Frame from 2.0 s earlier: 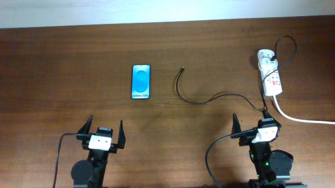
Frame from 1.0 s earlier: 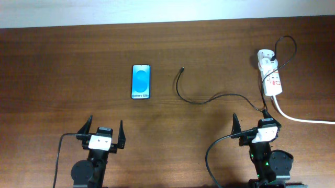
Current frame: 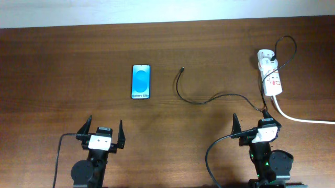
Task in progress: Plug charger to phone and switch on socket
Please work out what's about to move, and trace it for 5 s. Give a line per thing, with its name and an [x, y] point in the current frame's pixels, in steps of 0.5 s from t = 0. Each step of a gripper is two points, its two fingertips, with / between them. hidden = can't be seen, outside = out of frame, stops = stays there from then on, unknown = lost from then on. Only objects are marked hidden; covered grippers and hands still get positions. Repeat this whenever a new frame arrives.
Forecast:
blue-screen smartphone: [141, 81] [141, 81] [141, 81] [141, 81] [141, 81] [141, 81] [141, 81] [141, 81] [141, 73] [140, 59] [137, 53]
robot's left gripper: [92, 117]/[120, 121] [91, 115]/[120, 119] [93, 92]/[121, 98] [112, 63]/[134, 67] [110, 51]/[136, 52] [128, 76]/[151, 76] [132, 80]/[154, 80] [132, 83]/[153, 82] [135, 83]/[151, 82] [132, 57]/[151, 56] [129, 47]/[149, 46]

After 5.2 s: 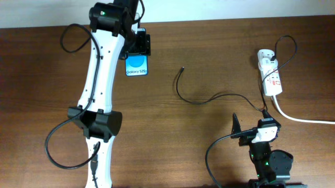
blue-screen smartphone: [136, 52] [133, 63] [129, 74] [129, 82] [134, 84] [134, 85] [136, 86] [140, 82] [140, 75] stops
robot's left gripper: [127, 53]/[147, 51] [124, 64]/[144, 63] [123, 79]/[143, 76] [120, 87]/[136, 76] [128, 91]/[140, 75] [128, 94]/[139, 78] [129, 94]/[139, 77] [142, 93]/[149, 73] [143, 85]/[146, 64] stops

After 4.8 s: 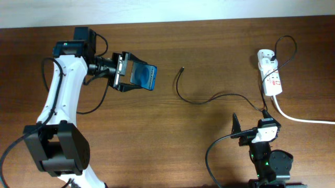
blue-screen smartphone: [140, 75] [140, 75] [141, 74] [135, 80] [128, 84] [128, 83] [135, 83] [142, 83] [150, 84] [152, 84] [154, 85]
robot's left gripper: [142, 85]/[145, 64] [142, 85]/[145, 64] [143, 84]/[146, 63] [138, 89]/[143, 68] [118, 92]/[131, 77] [120, 87]/[136, 75] [121, 87]/[136, 76] [135, 91]/[143, 74] [147, 92]/[154, 74] [152, 94]/[160, 75] [152, 94]/[160, 75]
robot's right gripper: [235, 114]/[262, 110] [235, 114]/[262, 110] [235, 114]/[262, 110] [235, 114]/[262, 110] [235, 114]/[262, 110] [233, 115]/[257, 114] [227, 100]/[250, 104] [180, 76]/[191, 81] [159, 83]/[167, 86] [158, 85]/[159, 85] [158, 85]/[158, 85]

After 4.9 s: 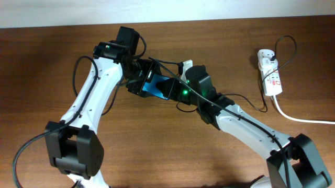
blue-screen smartphone: [154, 85] [154, 86] [162, 83] [215, 81] [216, 76] [217, 72] [219, 67] [202, 62] [194, 61] [188, 64] [189, 64]
robot's left gripper: [152, 94]/[160, 75] [150, 94]/[162, 74] [144, 82]/[159, 62] [144, 78]/[161, 62] [144, 77]/[161, 62] [144, 75]/[162, 60] [152, 68]/[168, 56] [170, 62]/[176, 53] [172, 64]/[178, 53] [176, 59]/[183, 47] [177, 58]/[184, 47]
robot's right gripper: [158, 85]/[158, 85] [158, 86]/[158, 86] [167, 82]/[167, 82] [219, 81]/[219, 81] [221, 75]/[221, 75] [222, 73]/[222, 73] [222, 70]/[222, 70] [207, 62]/[207, 62] [198, 63]/[198, 63] [191, 66]/[191, 66] [191, 68]/[191, 68]

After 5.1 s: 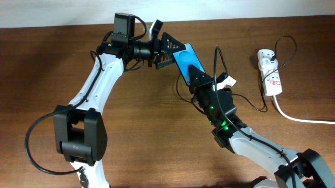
blue-screen smartphone: [189, 64] [188, 62] [188, 59] [177, 54] [158, 46] [141, 42] [124, 40] [118, 40] [122, 42] [124, 44] [124, 44]
robot's left gripper: [178, 58]/[185, 47] [182, 58]/[187, 51] [186, 56]/[187, 54] [185, 48]/[185, 48] [150, 36]/[150, 36] [136, 37]/[136, 37] [117, 36]/[117, 36] [116, 37]/[116, 37] [122, 38]/[122, 38] stops
robot's right gripper: [191, 67]/[191, 68] [189, 65]/[189, 65] [190, 63]/[189, 63] [188, 59]/[186, 68] [180, 81]/[189, 97] [174, 107]/[197, 108] [182, 88]/[203, 88] [179, 67]/[189, 70] [177, 70]/[185, 72] [177, 72]/[183, 75] [182, 77]/[182, 77]

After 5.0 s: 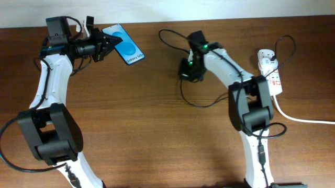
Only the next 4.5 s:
blue-screen smartphone: [124, 44] [135, 46] [150, 51] [154, 52] [155, 52] [154, 59] [151, 71] [149, 83] [148, 91] [148, 91]
black charger cable: [245, 85] [250, 84] [231, 84] [230, 84] [230, 84] [229, 85] [228, 88] [227, 91] stops
robot's left gripper: [121, 41]/[121, 40] [133, 41]/[133, 41] [148, 45]/[148, 45] [150, 46]/[150, 46] [155, 47]/[155, 47] [156, 47]/[156, 47] [160, 53]/[160, 53] [149, 79]/[149, 79] [142, 89]/[151, 85] [123, 75]/[137, 72]
robot's right gripper: [182, 77]/[182, 77] [201, 78]/[201, 78] [165, 89]/[165, 89] [160, 89]/[160, 89] [161, 89]/[161, 89] [162, 87]/[162, 87] [166, 94]/[175, 95] [169, 99]/[180, 100] [170, 100]/[181, 102] [180, 102]/[192, 104]

